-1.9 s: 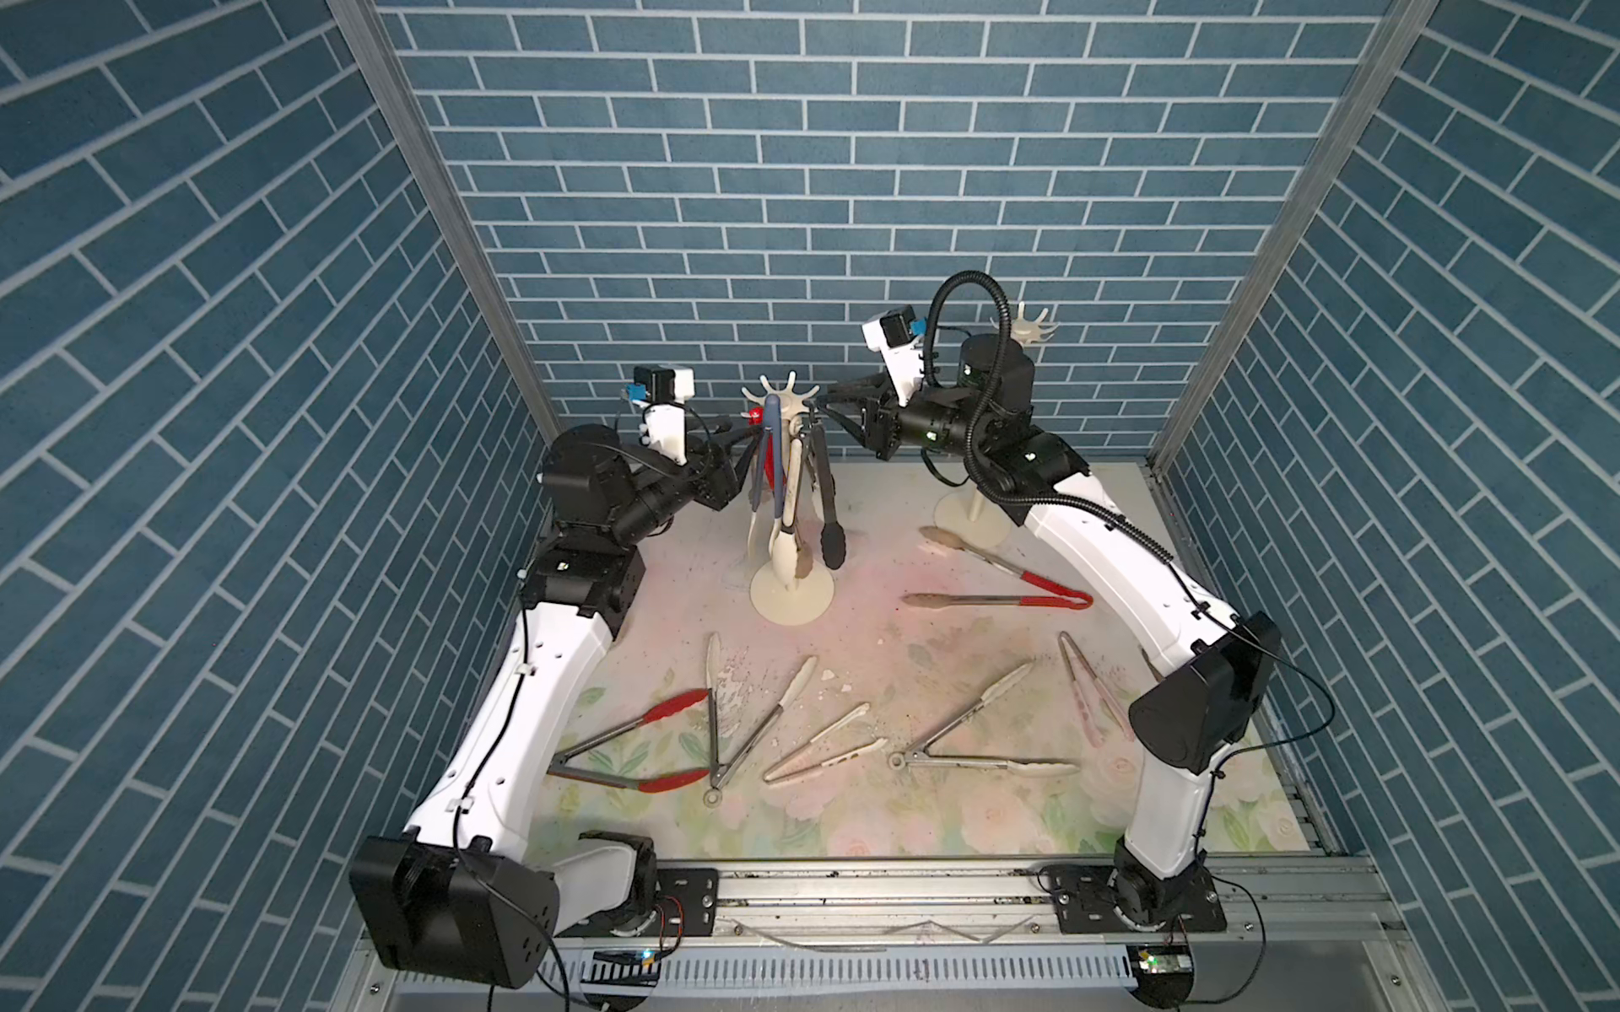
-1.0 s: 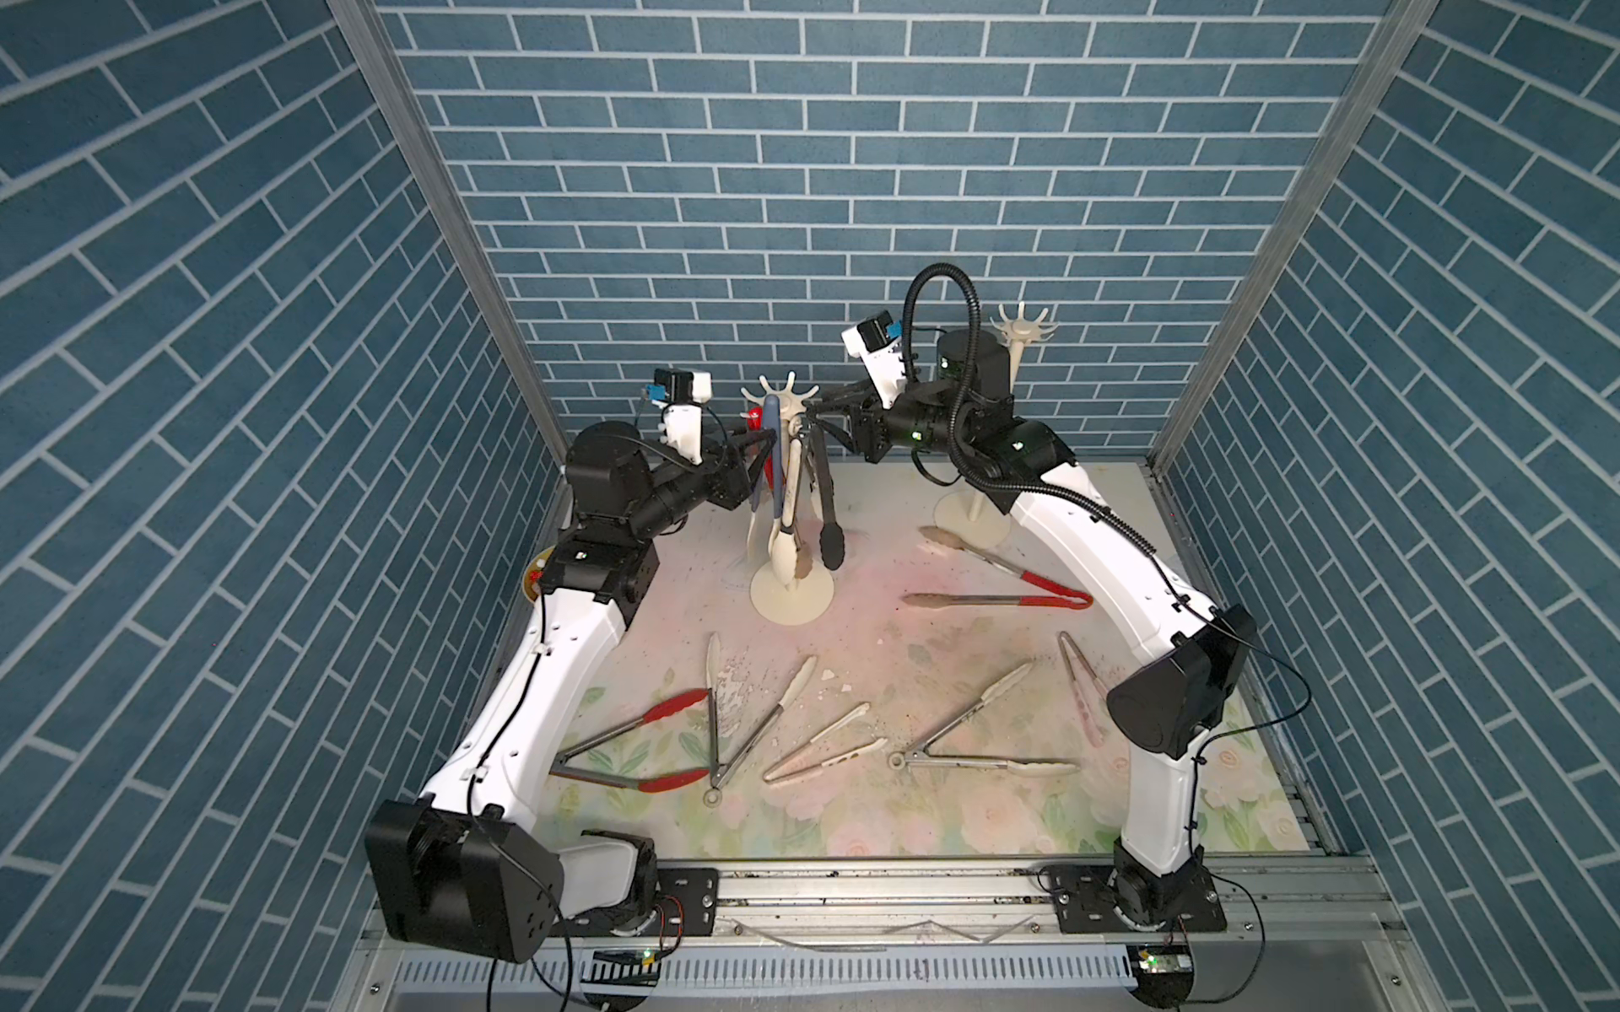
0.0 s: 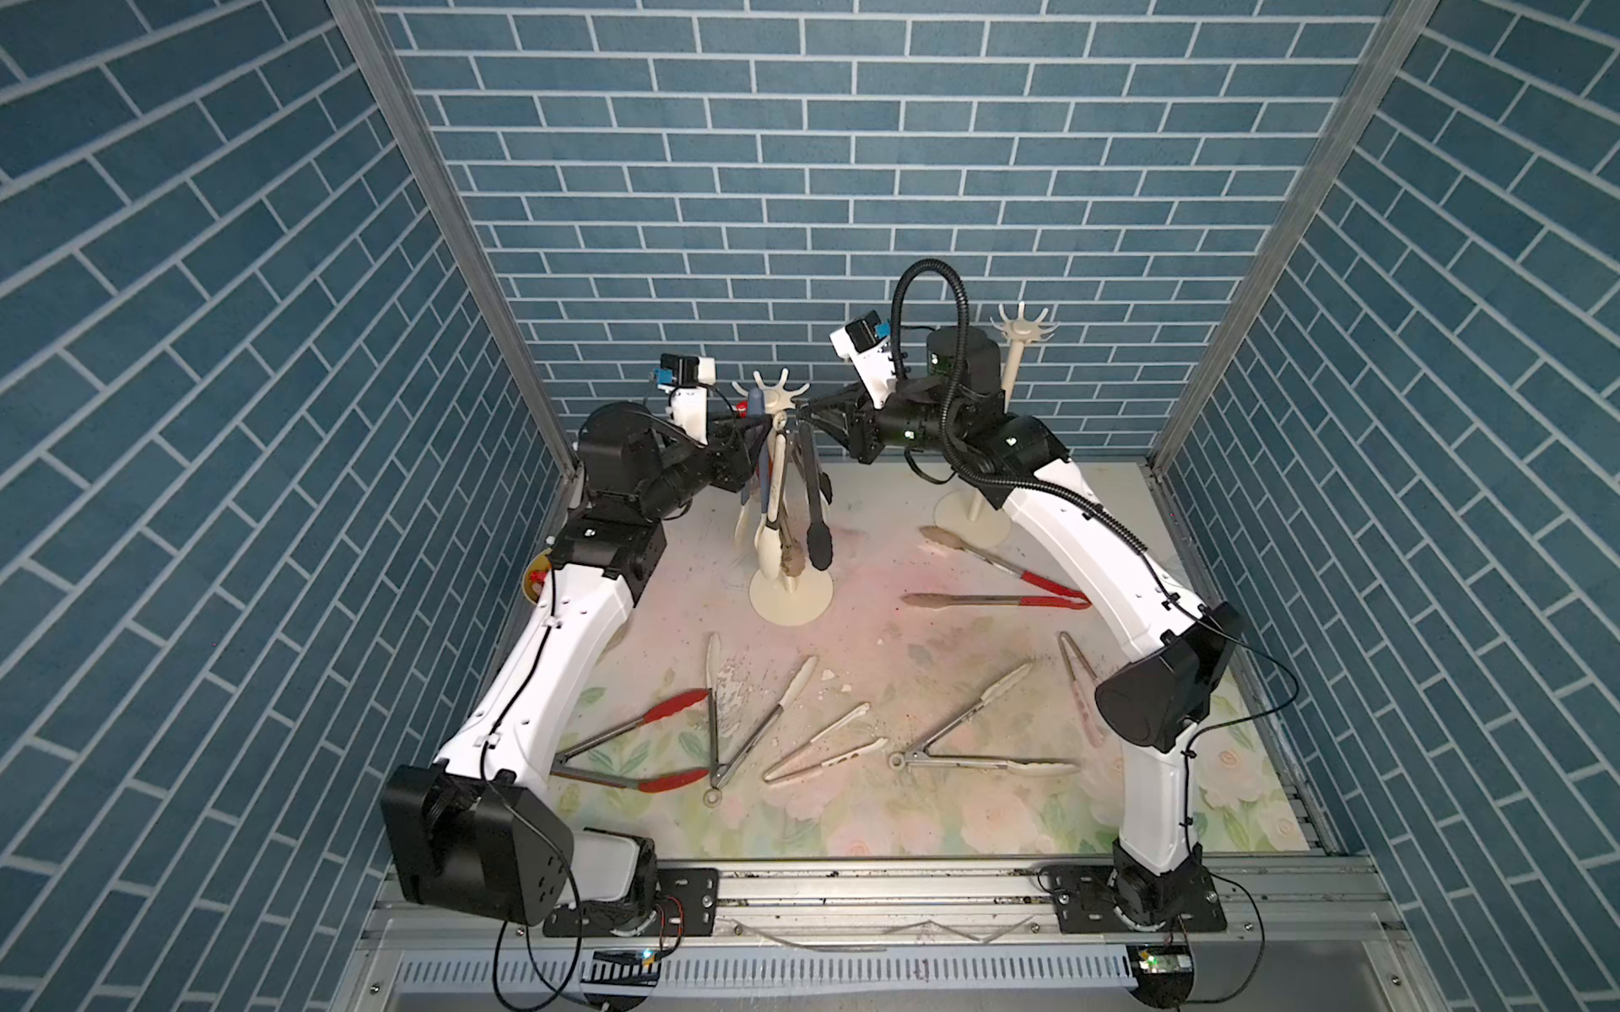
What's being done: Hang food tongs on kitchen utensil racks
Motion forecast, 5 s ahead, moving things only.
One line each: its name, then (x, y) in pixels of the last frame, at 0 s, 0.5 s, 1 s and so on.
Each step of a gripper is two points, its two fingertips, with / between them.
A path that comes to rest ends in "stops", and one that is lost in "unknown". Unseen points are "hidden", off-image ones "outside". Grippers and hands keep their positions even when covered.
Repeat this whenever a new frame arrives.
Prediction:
robot's left gripper: (743, 413)/(769, 419) (723, 409)/(749, 414) (703, 406)/(729, 410) (700, 406)/(731, 412) (668, 399)/(728, 414) (633, 442)/(710, 467) (654, 501)/(723, 524) stops
robot's right gripper: (799, 413)/(805, 407) (781, 421)/(786, 415) (756, 434)/(763, 425) (824, 464)/(842, 446) (924, 512)/(950, 500) (973, 588)/(1006, 582) (1036, 641)/(1073, 646) (1068, 691)/(1094, 700) (1070, 702)/(1093, 711) (1070, 705)/(1085, 711) (1078, 646)/(1081, 648)

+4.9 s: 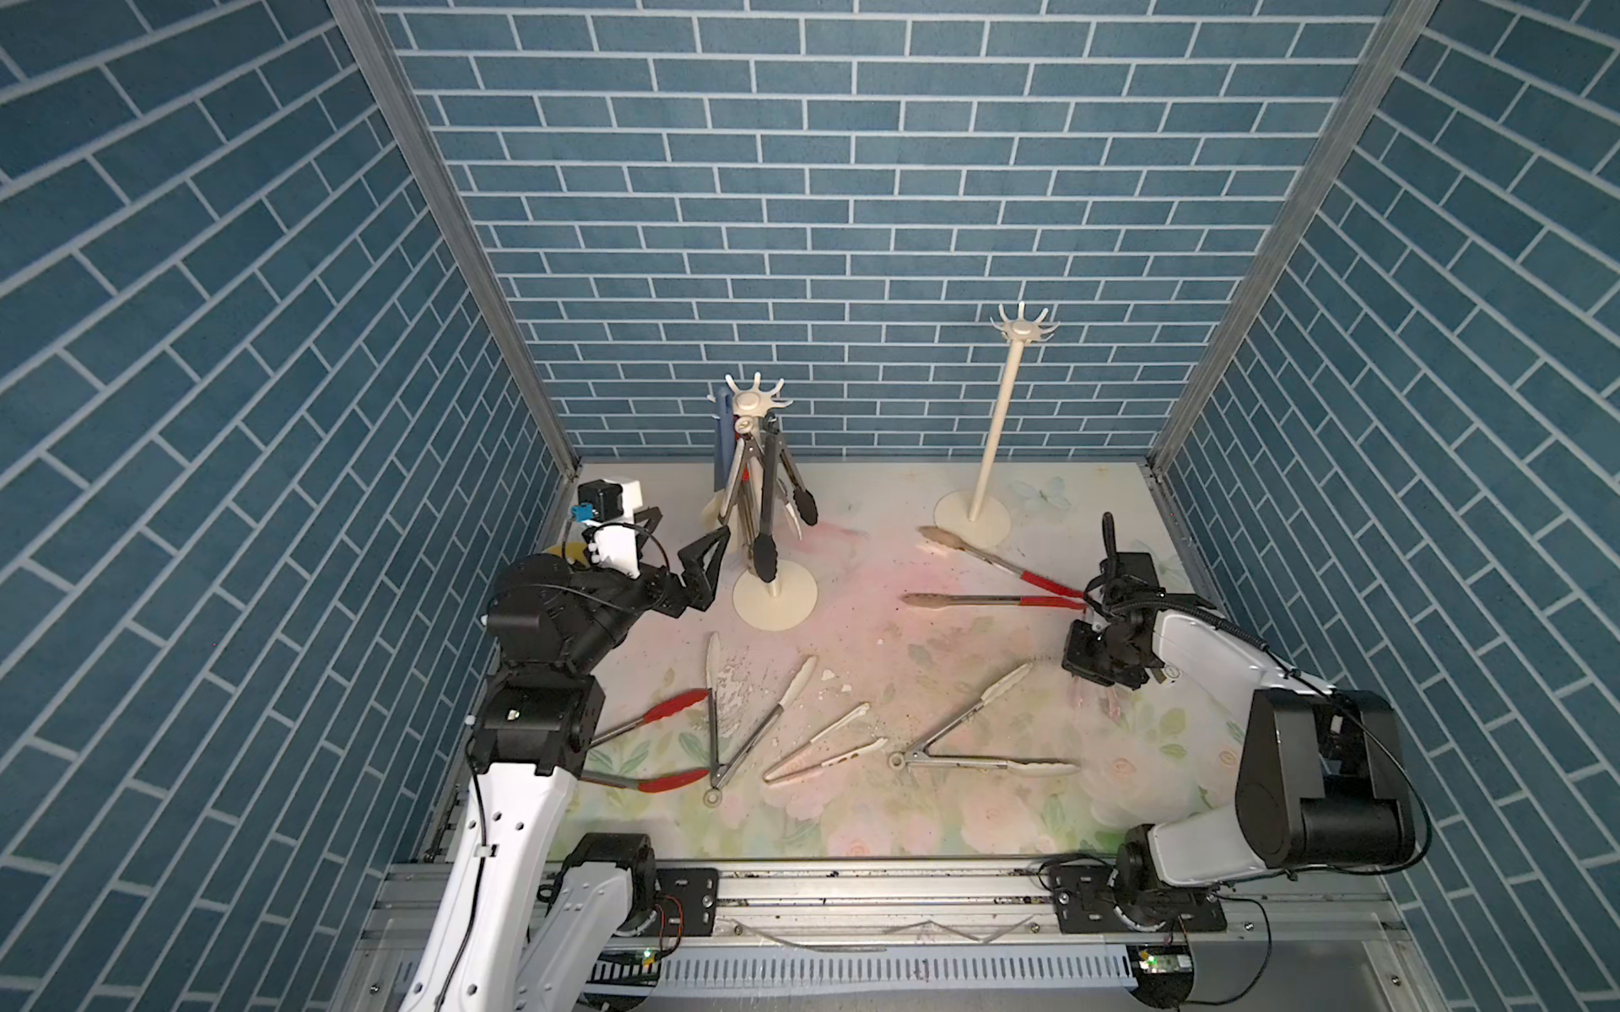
pink-tipped tongs: hidden (1101, 549) (1016, 492) (931, 433) (869, 413) (834, 426) (820, 442) (815, 459) (808, 464) stops
robot's right gripper: (1075, 670)/(1079, 671) (1088, 588)/(1092, 590) (1010, 517)/(1013, 516) (922, 452)/(924, 450) (867, 437)/(868, 435) (831, 450)/(831, 448) (819, 468)/(819, 466) (815, 484)/(815, 482) (823, 490)/(829, 474) (864, 508)/(879, 489) (913, 549)/(934, 530)

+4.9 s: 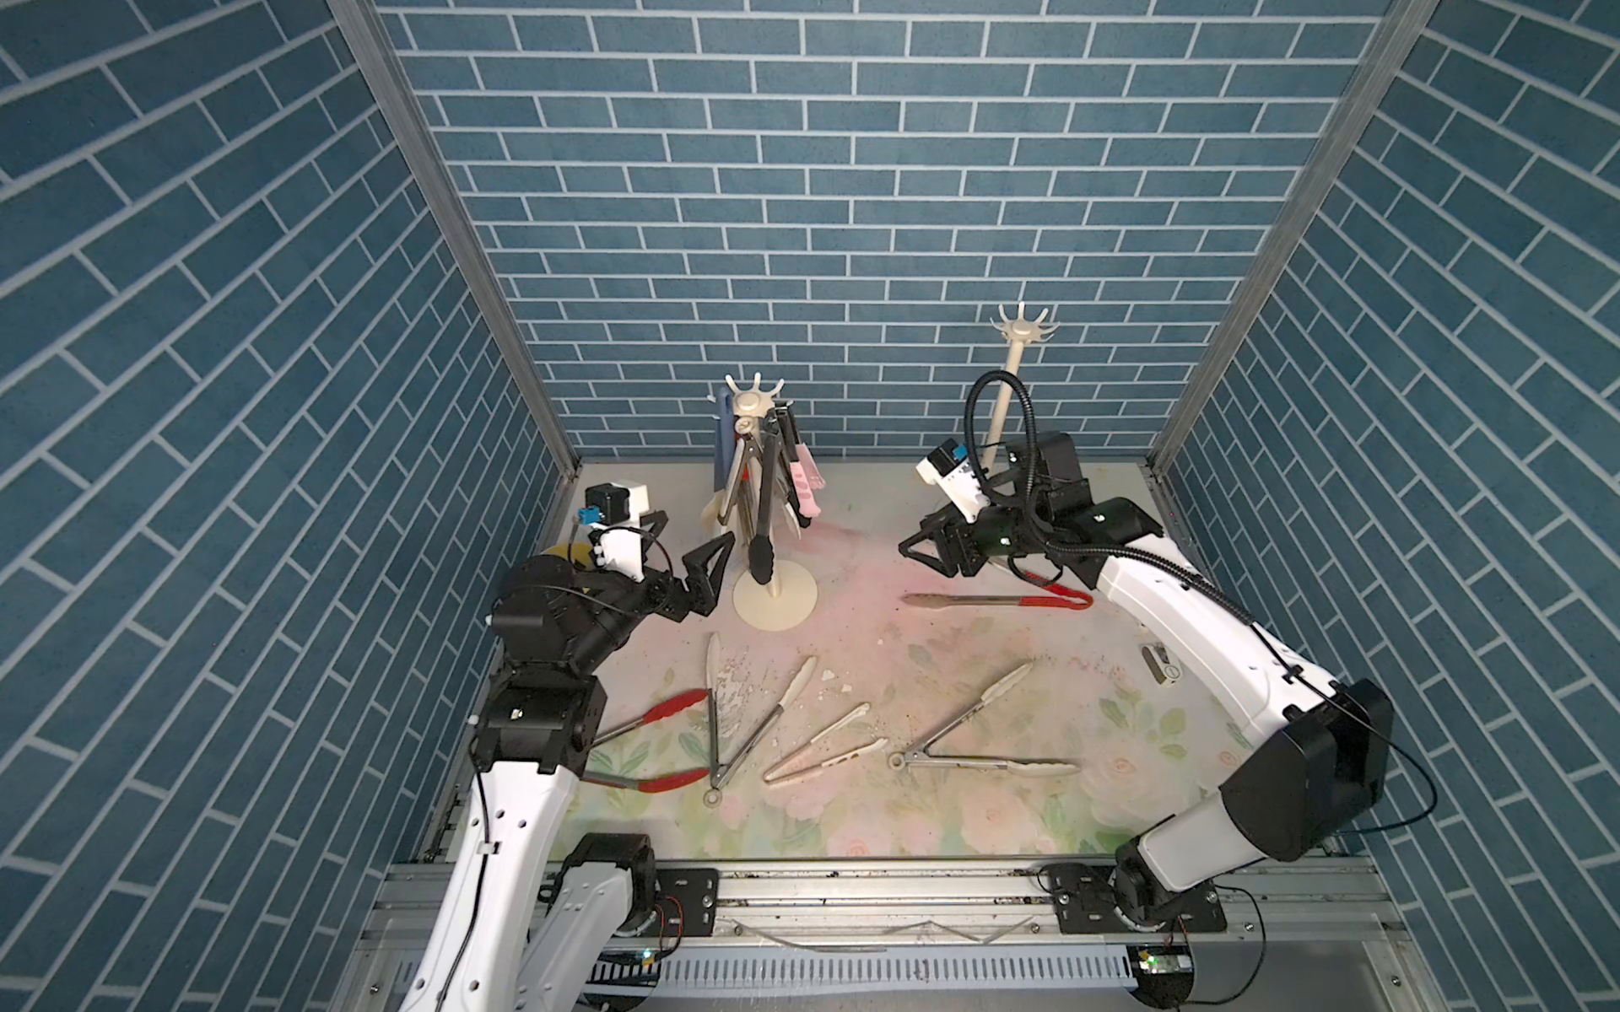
cream utensil rack: (995, 435) (995, 435) (995, 435) (995, 435) (995, 435) (995, 435) (995, 435) (994, 432) (986, 434) (972, 462) (965, 490)
red-handled steel tongs: (1002, 582) (1002, 582) (1002, 582) (1002, 582) (1002, 582) (1002, 582) (1002, 582) (1002, 582) (1002, 582) (1000, 602) (1003, 617)
robot's left gripper: (666, 515)/(731, 536) (680, 512)/(740, 541) (707, 516)/(762, 556) (738, 526)/(787, 574) (749, 531)/(797, 581) stops
robot's right gripper: (903, 547)/(923, 527) (960, 565)/(987, 549) (1011, 587)/(1041, 581) (1025, 601)/(1055, 605) (1010, 548)/(1036, 548) (995, 478)/(1017, 474) (988, 454)/(1007, 450) (986, 429)/(999, 427) (973, 429)/(982, 426) (957, 461)/(966, 457) (951, 496)/(959, 491)

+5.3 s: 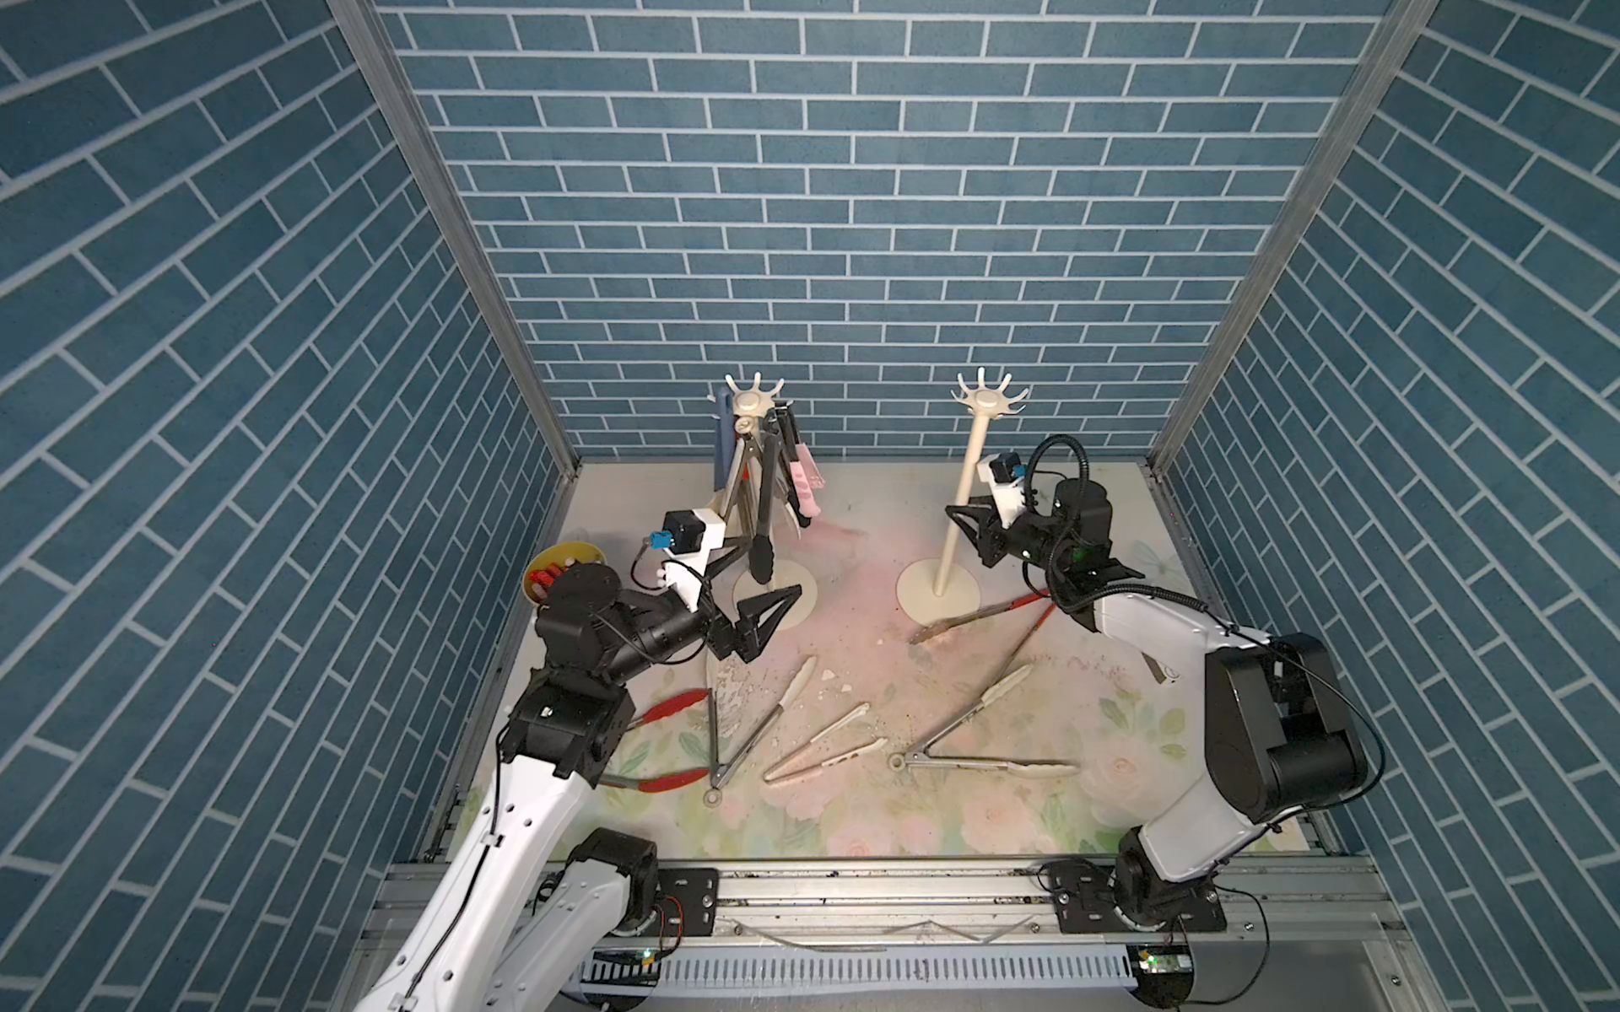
red-handled steel tongs: (1005, 625) (1005, 625) (1005, 625) (1005, 625) (1010, 624) (1014, 623) (1025, 620) (1047, 598) (1072, 579) (1088, 564) (1111, 546)
robot's right gripper: (946, 510)/(954, 503) (963, 539)/(985, 537) (1005, 596)/(1030, 607) (1018, 626)/(1040, 639) (1024, 630)/(1037, 638) (1031, 626)/(1034, 628) (1043, 619)/(1046, 620) (1074, 592)/(1077, 594) (1106, 566)/(1110, 568) (1127, 550)/(1131, 551) (1143, 533)/(1147, 535)

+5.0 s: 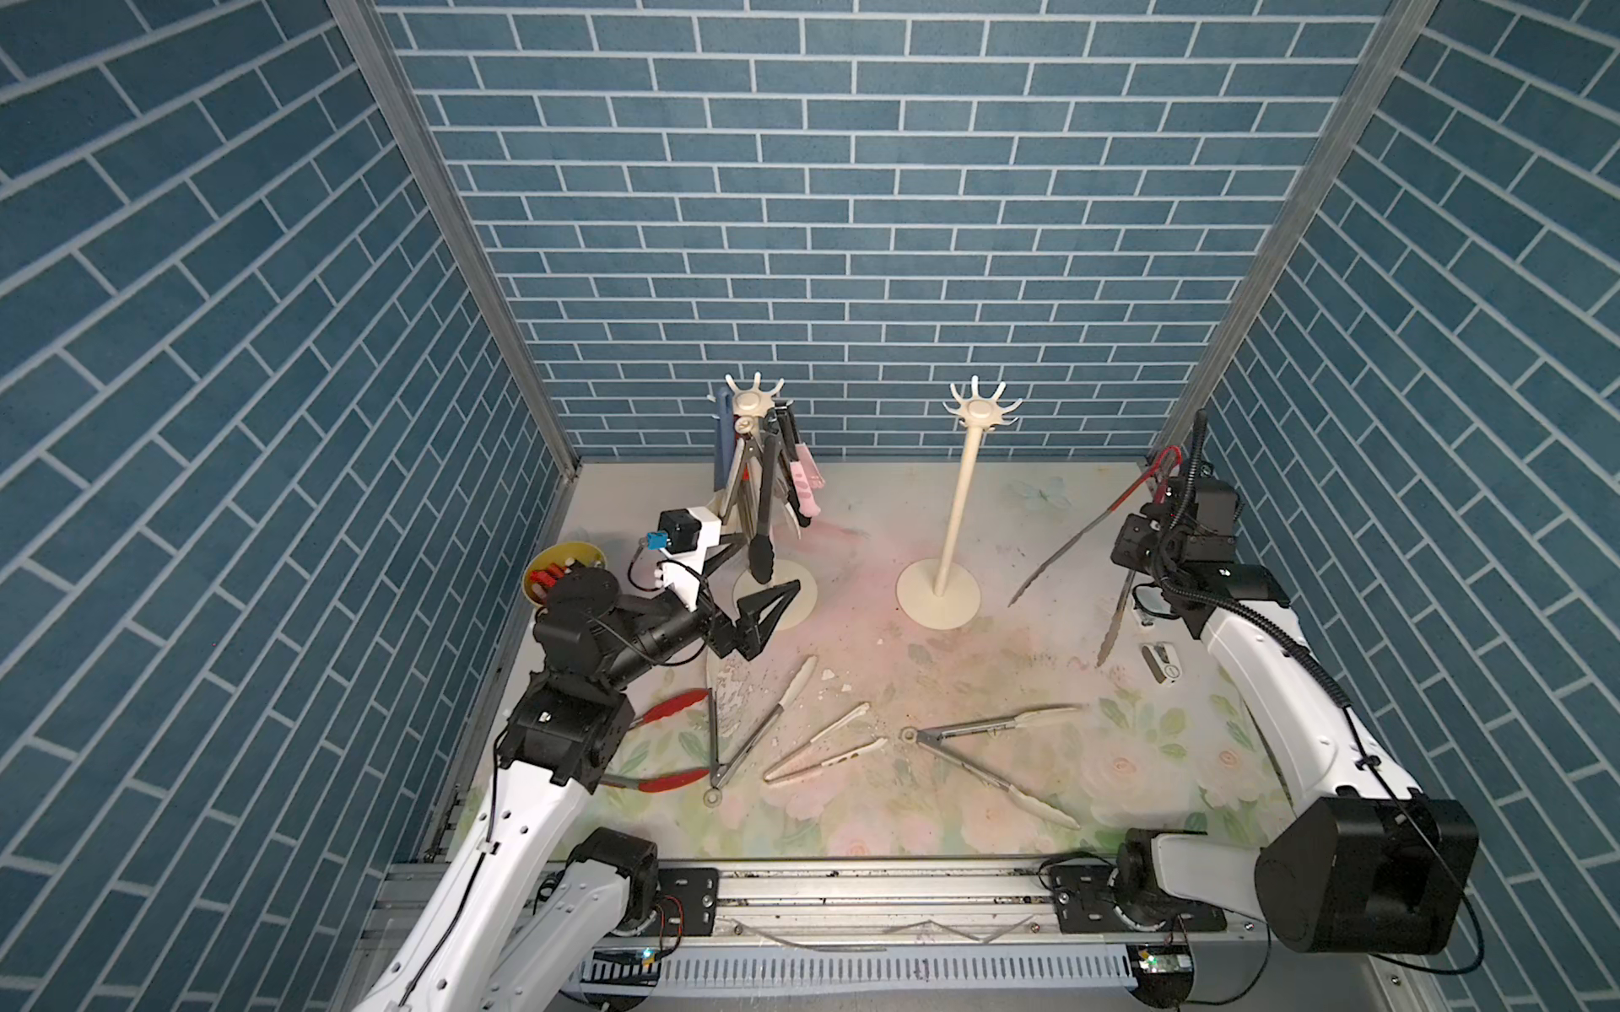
red-handled steel tongs: (1111, 546) (1111, 536) (1091, 521) (1045, 521) (1013, 518) (994, 519) (986, 524) (980, 517) (970, 497) stops
robot's right gripper: (1143, 533)/(1147, 535) (1141, 521)/(1145, 522) (1114, 505)/(1118, 505) (1064, 504)/(1068, 503) (1024, 499)/(1028, 497) (1009, 496)/(1013, 494) (998, 498)/(1002, 496) (995, 505)/(999, 504) (980, 528)/(1013, 516) (973, 554)/(1005, 540) (967, 607)/(995, 591)

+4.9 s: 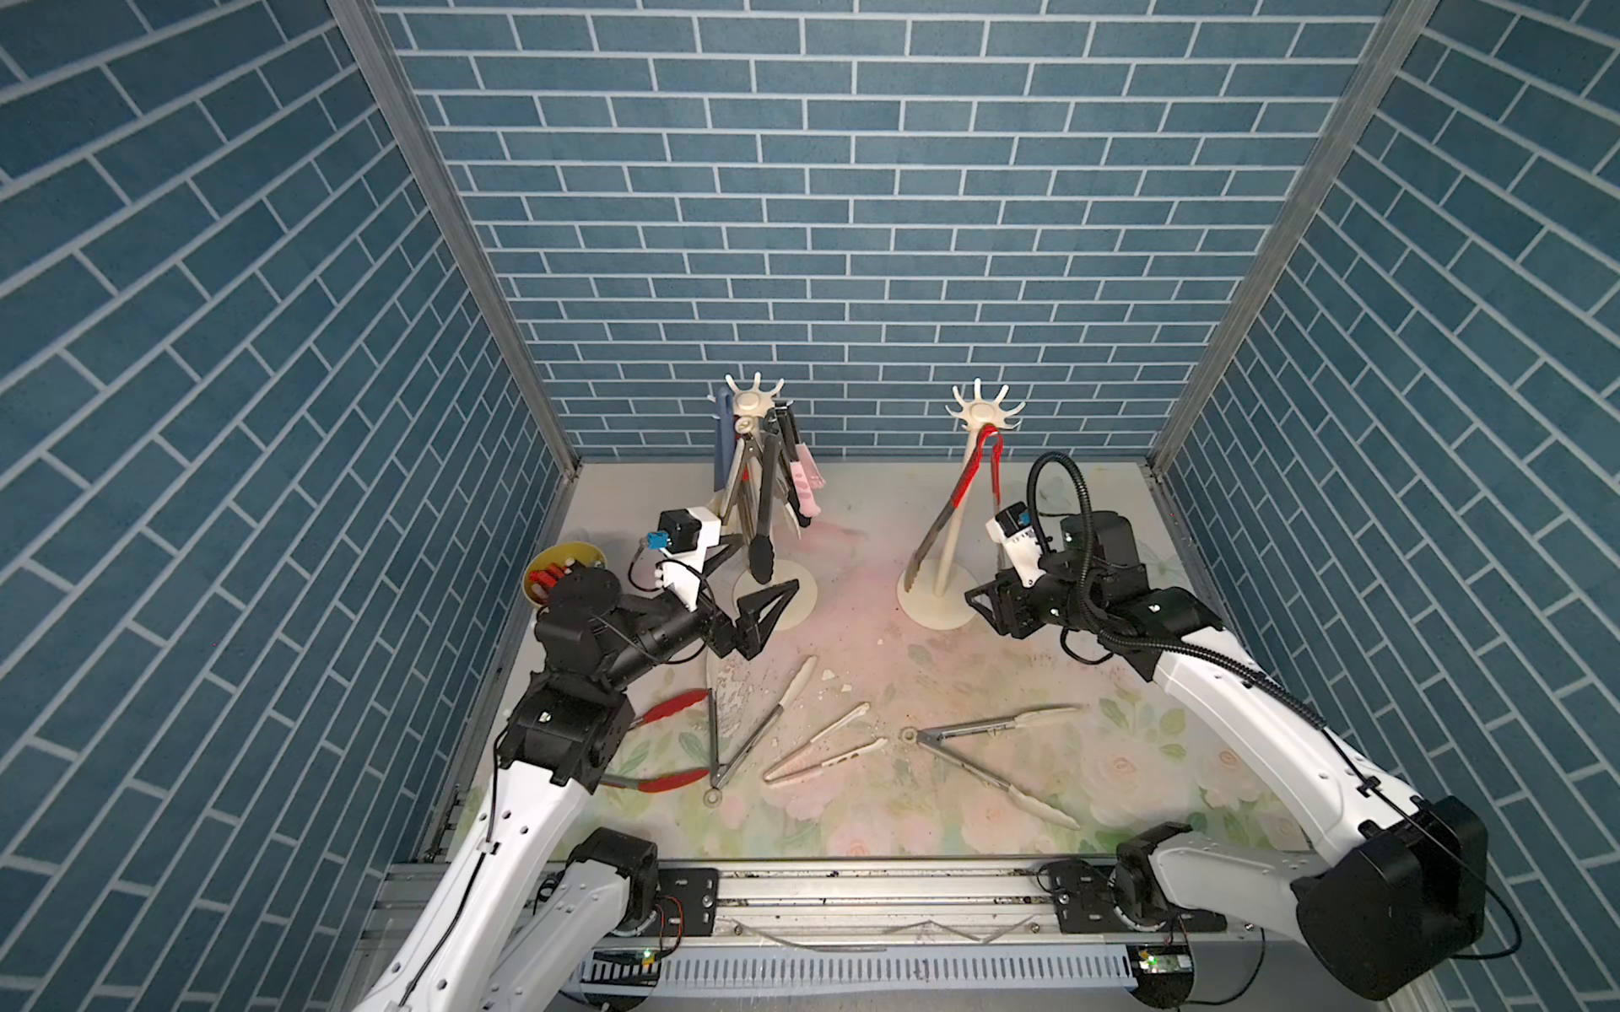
robot's right gripper: (968, 597)/(997, 580) (964, 638)/(987, 623) (950, 676)/(970, 660) (942, 696)/(962, 683) (953, 722)/(976, 713) (962, 748)/(985, 739) (968, 766)/(991, 757) (970, 776)/(992, 767) (973, 783)/(992, 775) (980, 780)/(987, 777) (975, 759)/(982, 755)

